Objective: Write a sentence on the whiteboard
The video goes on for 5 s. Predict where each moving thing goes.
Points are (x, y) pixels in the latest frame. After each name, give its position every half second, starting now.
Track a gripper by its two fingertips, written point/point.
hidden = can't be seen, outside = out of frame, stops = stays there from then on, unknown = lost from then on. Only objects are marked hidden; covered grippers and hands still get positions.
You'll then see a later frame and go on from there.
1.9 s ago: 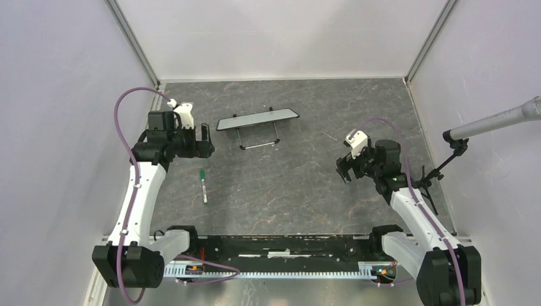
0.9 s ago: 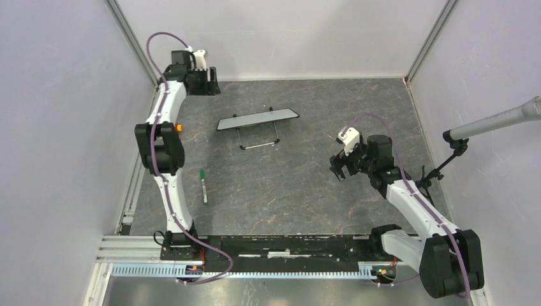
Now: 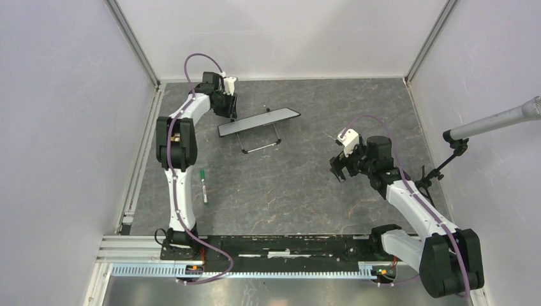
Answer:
black-framed whiteboard: (259, 123) (264, 124) (268, 125) (270, 126) (274, 125) (282, 122) (283, 122) (284, 122) (295, 127) (312, 125) (313, 126)
robot's left gripper: (232, 116)/(236, 117) (229, 135)/(232, 135) (233, 149)/(238, 152) (231, 125)/(234, 135) (241, 144)/(241, 148) (260, 168)/(259, 171) (247, 134)/(248, 141) (259, 148)/(258, 155) (283, 164)/(283, 172) (315, 164)/(320, 174) (285, 142)/(296, 151)
robot's right gripper: (331, 169)/(347, 153) (331, 169)/(347, 153) (331, 169)/(347, 153) (331, 169)/(348, 153) (332, 168)/(348, 152) (336, 167)/(353, 152) (337, 167)/(354, 151) (338, 168)/(355, 153) (343, 168)/(362, 153) (355, 157)/(377, 146) (339, 163)/(355, 154)

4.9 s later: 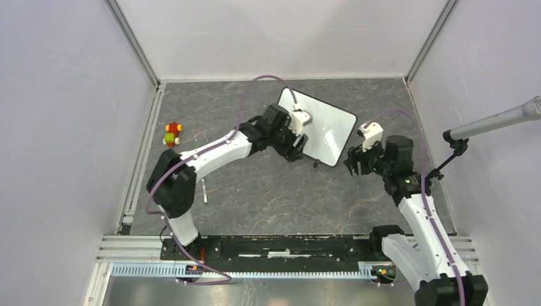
black-framed whiteboard: (314, 126) (312, 125) (312, 125) (312, 125) (314, 122) (313, 120) (313, 120) (311, 119) (303, 119) (288, 142) (280, 165)
robot's left gripper: (292, 147)/(302, 157) (247, 127)/(264, 129) (239, 126)/(257, 127) (235, 121)/(253, 121) (230, 124)/(248, 124) (232, 126)/(250, 126) (230, 127)/(248, 127) (228, 125)/(246, 124) (223, 125)/(241, 124) (218, 128)/(236, 127) (212, 128)/(230, 125)
robot's right gripper: (343, 161)/(359, 152) (320, 172)/(335, 167) (313, 164)/(327, 162) (314, 165)/(324, 164) (325, 160)/(331, 159) (329, 157)/(341, 154) (319, 154)/(331, 151) (325, 155)/(332, 154) (326, 151)/(327, 151) (317, 170)/(318, 169) (314, 188)/(314, 187)

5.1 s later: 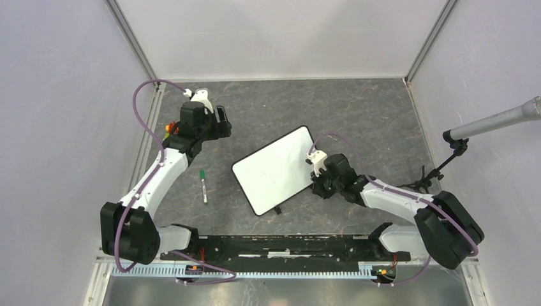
white marker: (204, 188) (204, 188) (204, 188) (204, 188) (204, 188) (203, 183) (197, 128) (214, 109) (230, 115) (242, 125) (263, 159)
green marker cap: (202, 175) (202, 175) (202, 175) (202, 175) (202, 175) (202, 169) (190, 112) (201, 94) (219, 103) (229, 116) (246, 155)
robot's left gripper: (212, 128)/(230, 125) (225, 133)/(242, 133) (204, 139)/(221, 140) (190, 166)/(204, 166) (199, 176)/(207, 176) (204, 175)/(205, 175) (191, 113)/(192, 113) (207, 93)/(207, 92) (225, 101)/(225, 100) (226, 113)/(230, 108) (233, 138)/(242, 148)
robot's right gripper: (314, 190)/(315, 190) (306, 205)/(311, 198) (304, 207)/(311, 189) (302, 182)/(314, 159) (303, 180)/(314, 157) (291, 170)/(301, 148) (282, 151)/(294, 128) (256, 142)/(264, 129) (242, 139)/(246, 131) (250, 132)/(250, 132) (271, 166)/(271, 165)

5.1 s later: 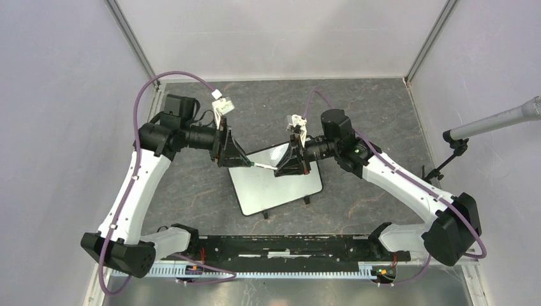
white marker: (267, 167) (270, 172) (271, 170) (277, 149) (278, 143) (280, 154) (281, 156) (281, 157) (281, 157) (281, 156) (282, 150)
green marker cap: (250, 164) (253, 169) (254, 168) (258, 154) (258, 147) (260, 156) (261, 157) (261, 159) (261, 159) (261, 158) (257, 154)
robot's left gripper: (246, 153)/(251, 162) (253, 167)/(255, 174) (256, 171)/(256, 172) (260, 154)/(260, 155) (261, 148)/(261, 148) (262, 156)/(262, 156) (264, 157)/(264, 157) (265, 157)/(265, 158) (263, 163)/(263, 164) (264, 159)/(264, 159) (264, 158)/(264, 159)
robot's right gripper: (274, 172)/(274, 171) (277, 177)/(277, 176) (278, 179)/(277, 170) (287, 160)/(285, 140) (283, 158)/(280, 148) (280, 160)/(278, 152) (275, 161)/(274, 155) (274, 160)/(273, 154) (273, 161)/(272, 156) (273, 160)/(272, 154) (272, 156)/(272, 155)

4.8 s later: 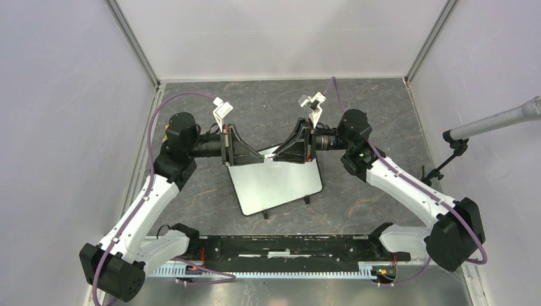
white marker: (281, 155) (285, 143) (297, 147) (302, 151) (303, 153) (304, 154) (308, 158) (323, 148) (329, 140) (334, 138) (339, 138)
green marker cap: (261, 157) (251, 150) (214, 146) (195, 169) (193, 178) (193, 178) (193, 178) hidden (193, 178) stops
robot's left gripper: (264, 158)/(264, 158) (259, 154)/(259, 155) (213, 131)/(214, 131) (195, 175)/(196, 175) (192, 177)/(195, 178) (191, 172)/(200, 175) (192, 136)/(211, 148) (247, 182)/(246, 204) (264, 212)/(252, 223) (272, 212)/(263, 218) (267, 215)/(265, 216)
robot's right gripper: (272, 158)/(272, 155) (277, 151)/(277, 149) (301, 143)/(301, 142) (306, 152)/(306, 151) (306, 153)/(306, 151) (306, 153)/(307, 152) (311, 160)/(312, 158) (322, 148)/(323, 146) (327, 140)/(329, 139) (332, 138)/(333, 136) (338, 138)/(339, 136)

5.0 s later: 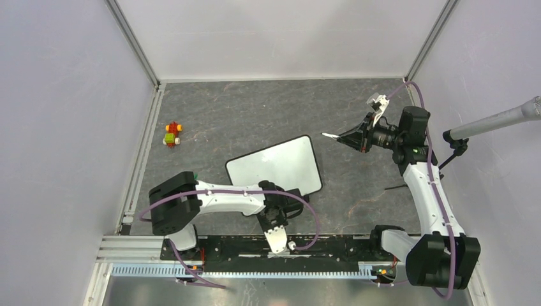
black-framed whiteboard: (274, 175) (289, 170) (297, 168) stops
white marker: (339, 138) (342, 139) (343, 142) (349, 130) (326, 131) (305, 155) (290, 165) (281, 162) (279, 158) (276, 156) (274, 158)
robot's left gripper: (267, 215)/(265, 216) (280, 209)/(278, 210) (298, 202)/(287, 206) (314, 188)/(297, 210) (239, 122)/(254, 136) (236, 134)/(247, 138) (255, 149)/(259, 151) (261, 153)/(261, 153) stops
robot's right gripper: (338, 137)/(339, 136) (342, 139)/(343, 138) (343, 143)/(344, 142) (348, 129)/(349, 128) (325, 131)/(326, 129) (306, 157)/(306, 155) (288, 166)/(288, 164) (280, 160)/(281, 158) (278, 160)/(279, 158) (277, 156)/(277, 154) (274, 159)/(274, 157)

